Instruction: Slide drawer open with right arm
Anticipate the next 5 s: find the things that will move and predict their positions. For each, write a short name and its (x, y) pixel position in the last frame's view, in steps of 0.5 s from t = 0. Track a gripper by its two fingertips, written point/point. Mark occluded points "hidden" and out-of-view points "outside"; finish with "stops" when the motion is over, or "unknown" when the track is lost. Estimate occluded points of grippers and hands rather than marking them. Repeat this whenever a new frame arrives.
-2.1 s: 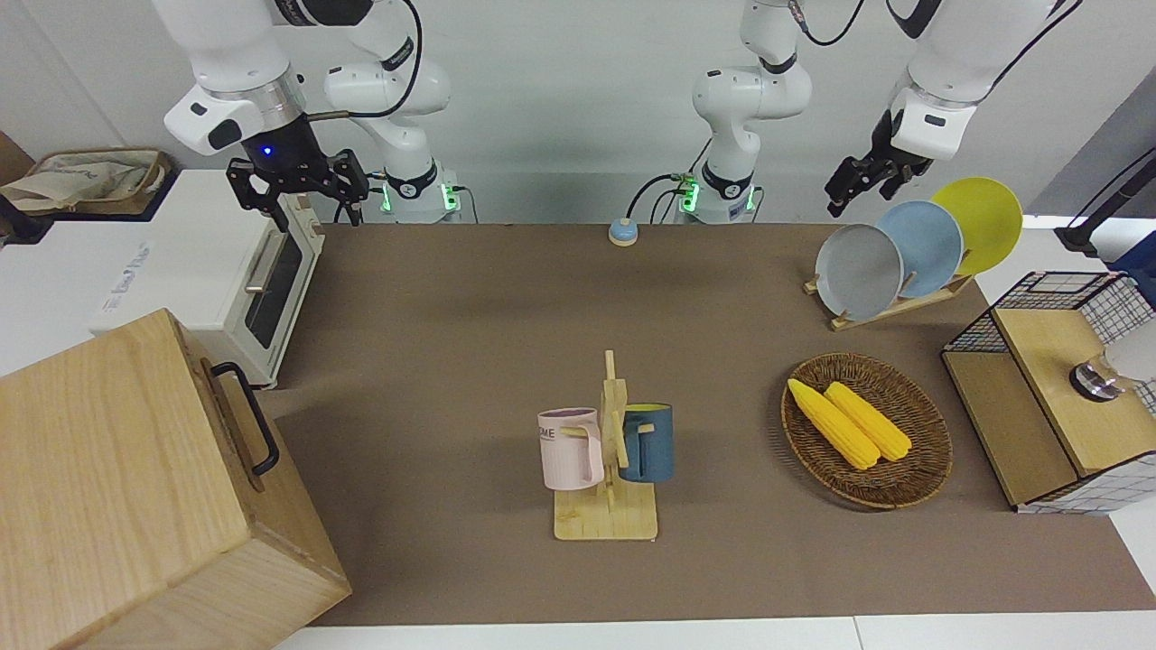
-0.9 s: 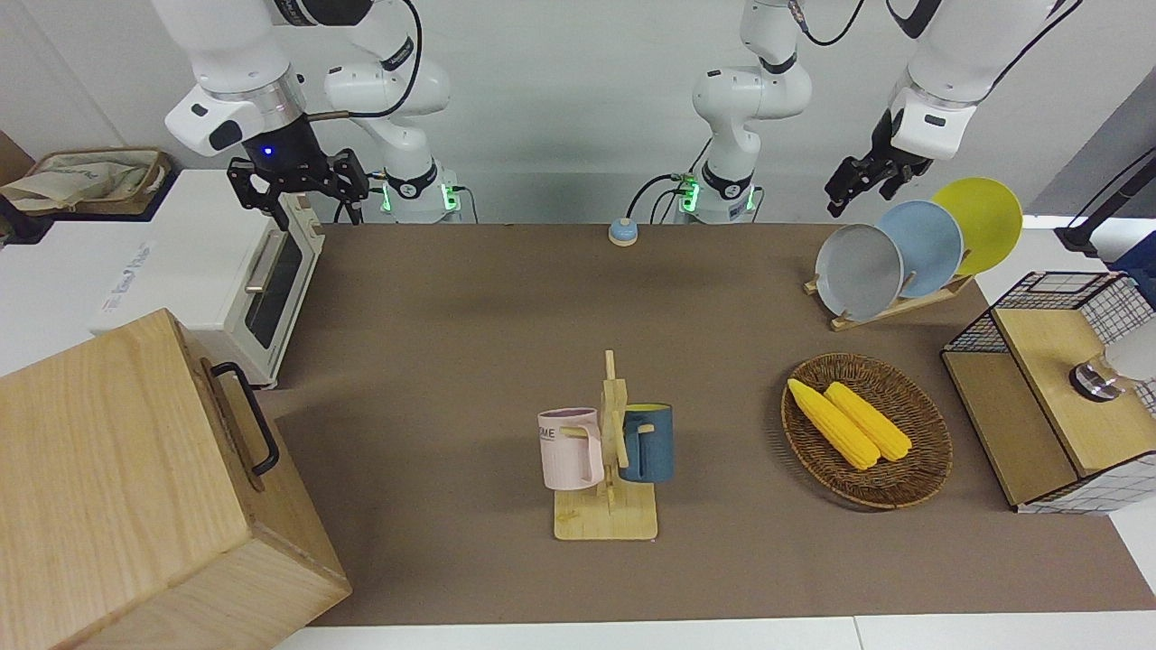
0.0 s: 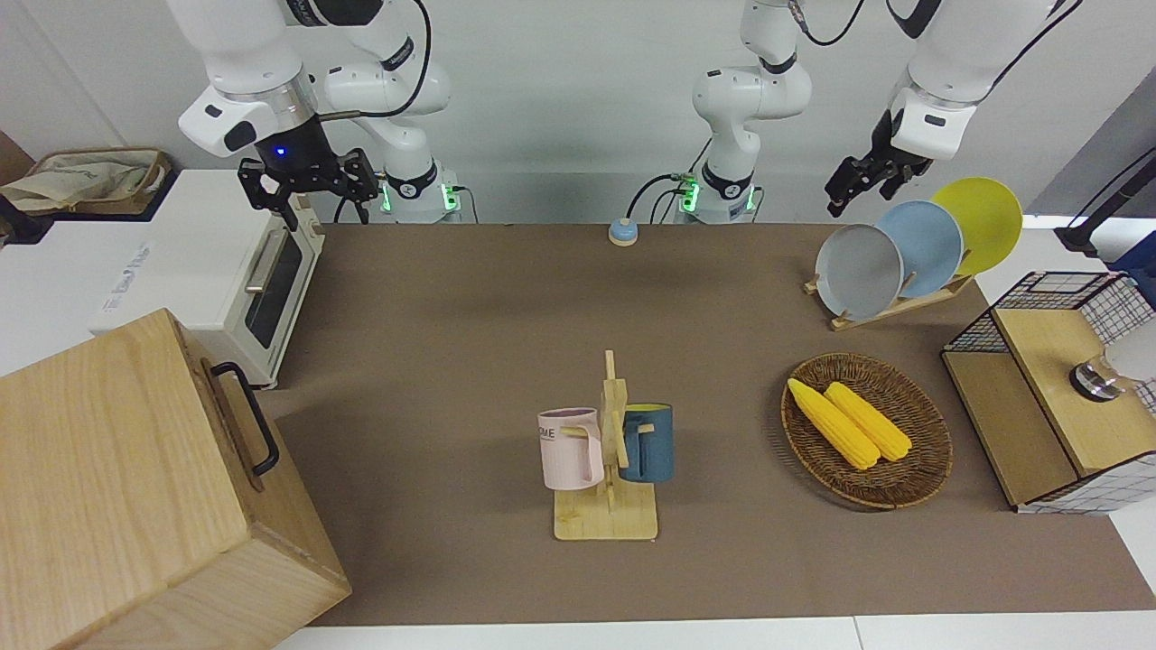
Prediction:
robot's right gripper: (300, 227)/(366, 220) (304, 237)/(370, 230) (305, 252)/(372, 244) (300, 266)/(367, 255) (301, 275)/(368, 262) (302, 277)/(369, 264) (298, 280)/(365, 267) (298, 277)/(367, 267) (308, 272)/(373, 276) (309, 284)/(368, 301) (308, 315)/(356, 342)

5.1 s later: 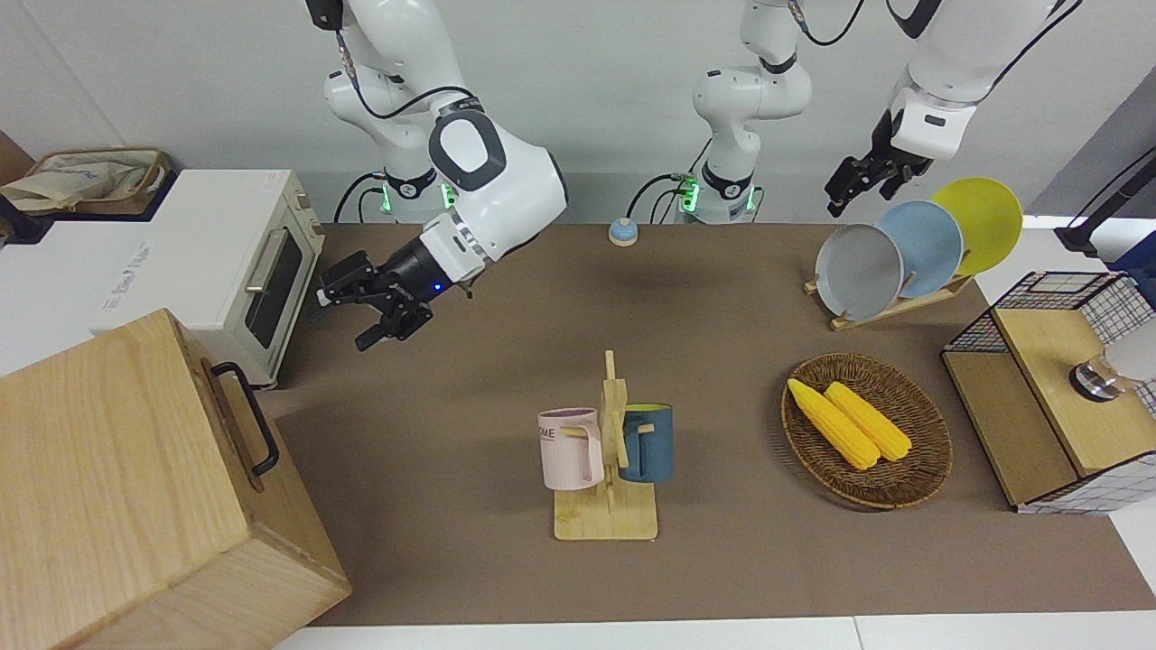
wooden drawer with black handle: (144, 480) (144, 480) (144, 480) (144, 480) (144, 480) (144, 480) (146, 480) (158, 474) (202, 453) (250, 429) (295, 407)
small green packet: hidden hidden hidden hidden hidden hidden hidden hidden (228, 421) (277, 395) (326, 368)
robot's right gripper: (310, 318)/(357, 345) (314, 336)/(354, 367) (294, 359)/(328, 388) (264, 383)/(296, 408) (242, 395)/(272, 417) (231, 409)/(250, 422) (234, 415)/(241, 420) (246, 409)/(252, 414) (298, 382)/(304, 388) (347, 357)/(352, 363) (396, 330)/(401, 336)

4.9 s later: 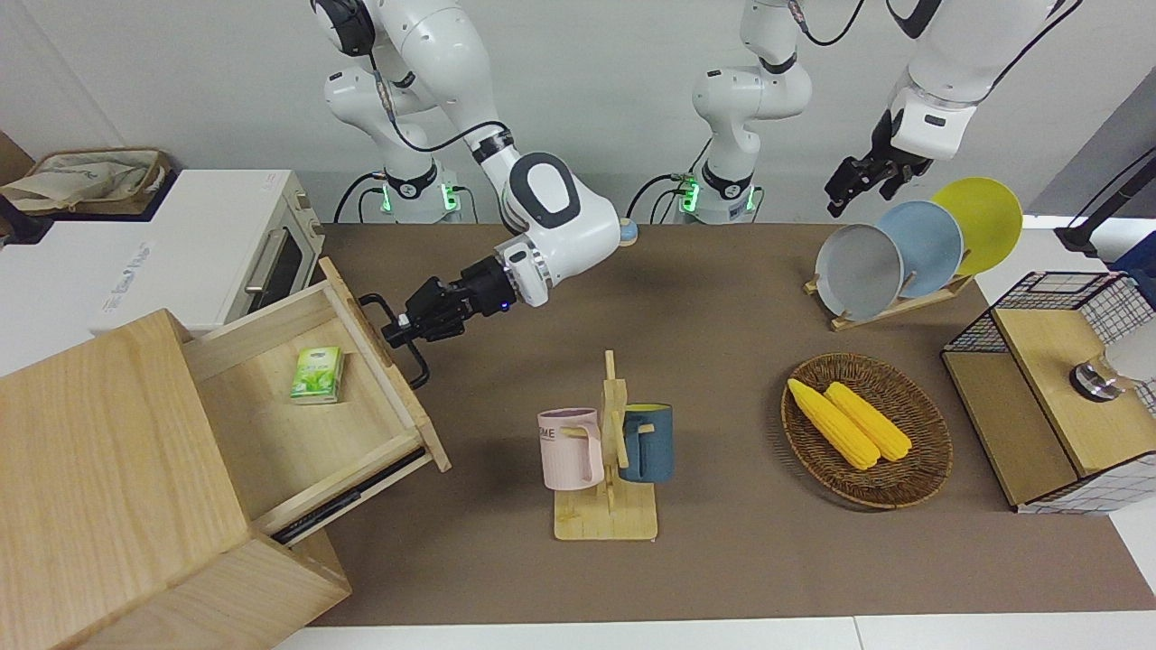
wooden drawer with black handle: (285, 412) (319, 395) (329, 390) stops
small green packet: (316, 374) (353, 353) (363, 347) stops
robot's right gripper: (385, 337)/(389, 342) (421, 316)/(425, 321) (432, 308)/(435, 313) (437, 301)/(443, 309) (454, 264)/(466, 287) (461, 260)/(474, 286) (471, 254)/(491, 273) (456, 222)/(498, 233) (427, 210)/(483, 212) (372, 204)/(434, 198) (332, 210)/(394, 203)

